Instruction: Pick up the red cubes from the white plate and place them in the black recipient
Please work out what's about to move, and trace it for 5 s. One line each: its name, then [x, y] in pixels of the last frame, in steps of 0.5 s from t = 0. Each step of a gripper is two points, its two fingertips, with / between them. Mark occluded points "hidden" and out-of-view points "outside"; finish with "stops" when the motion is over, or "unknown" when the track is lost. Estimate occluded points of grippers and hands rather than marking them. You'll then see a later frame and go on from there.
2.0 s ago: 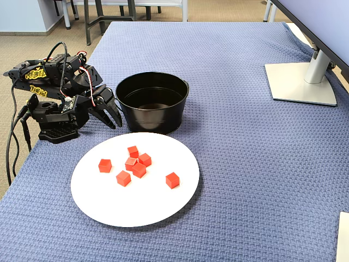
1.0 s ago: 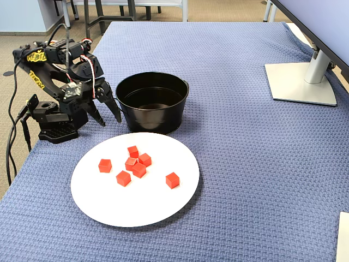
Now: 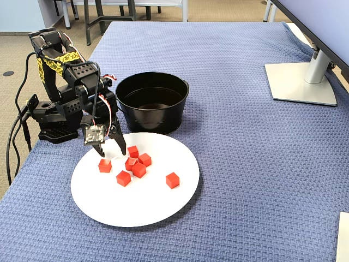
red cube: [105, 166] [105, 166] [104, 163] [125, 112] [160, 104] [166, 105] stops
red cube: [133, 152] [133, 152] [133, 152] [133, 152] [133, 152] [133, 152] [133, 152] [133, 152] [134, 132] [146, 80] [152, 103]
gripper: [107, 159]/[118, 158] [102, 167]/[112, 168] [102, 170]/[104, 170] [126, 115]/[127, 114] [139, 92]/[155, 87] [125, 140]/[141, 135] [124, 161]/[137, 156] [125, 161]/[135, 158] [131, 149]/[133, 148] [146, 85]/[148, 84] [138, 103]/[156, 94]

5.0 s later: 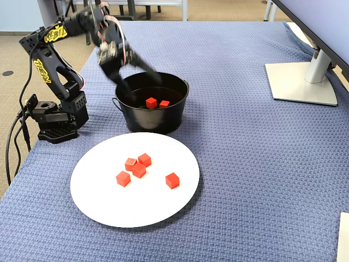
red cube: [145, 160] [145, 160] [145, 160] [145, 160] [145, 160] [145, 160] [144, 159] [148, 135] [154, 106] [150, 107] [150, 107]
gripper: [138, 103]/[156, 94] [131, 153]/[148, 148] [134, 157]/[141, 159] [135, 157]/[140, 161] [142, 156]/[148, 161] [142, 157]/[148, 163] [143, 158]/[145, 159] [140, 150]/[141, 151] [155, 91]/[156, 91] [148, 94]/[161, 88] [129, 146]/[142, 144]

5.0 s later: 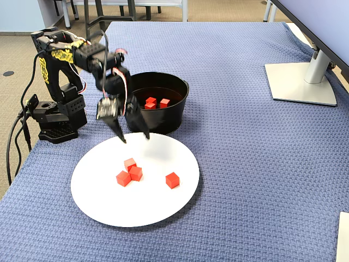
red cube: [130, 165] [130, 165] [130, 165] [130, 165] [131, 165] [136, 157] [146, 138] [157, 118] hidden hidden hidden
gripper: [129, 146]/[142, 144] [121, 156]/[134, 154] [120, 165]/[133, 161] [126, 168]/[135, 164] [128, 170]/[131, 169] [130, 171]/[131, 170] [136, 142]/[138, 141] [146, 83]/[153, 78] [137, 122]/[156, 114] [120, 160]/[138, 151] [113, 177]/[129, 168]

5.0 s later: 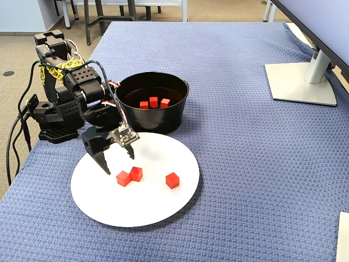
red cube: [124, 179] [124, 179] [119, 182] [115, 186] [124, 166] [135, 114] [139, 84] hidden hidden hidden hidden
gripper: [113, 177]/[129, 168] [110, 186]/[124, 178] [112, 194]/[124, 187] [113, 194]/[115, 193] [122, 171]/[125, 170] [135, 119]/[137, 118] [138, 83]/[139, 82] [137, 92]/[151, 82] [132, 143]/[145, 141] [134, 174]/[146, 176] [133, 173]/[145, 176]

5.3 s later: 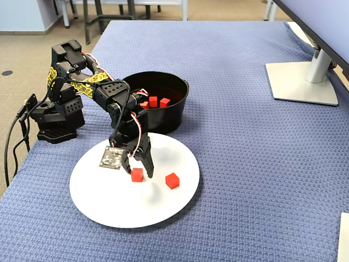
red cube: [137, 175] [136, 173] [140, 135] hidden [153, 107] [153, 107] [153, 107] [153, 107] [153, 107] hidden hidden
gripper: [134, 176]/[145, 178] [134, 177]/[136, 177] [137, 146]/[139, 146] [144, 91]/[146, 90] [143, 93]/[161, 82] [140, 134]/[159, 130] [143, 160]/[162, 152] [149, 179]/[165, 170] [157, 185]/[173, 177] [163, 189]/[177, 182] [168, 190]/[174, 187]

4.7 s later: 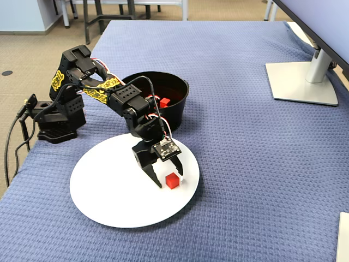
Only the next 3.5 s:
red cube: [172, 180] [169, 182] [165, 164] [147, 112] hidden hidden hidden hidden
gripper: [165, 190]/[178, 183] [169, 189]/[170, 188] [167, 173]/[169, 172] [145, 106]/[147, 105] [137, 88]/[149, 80] [125, 100]/[131, 97] [114, 126]/[116, 126] [112, 133]/[113, 133]

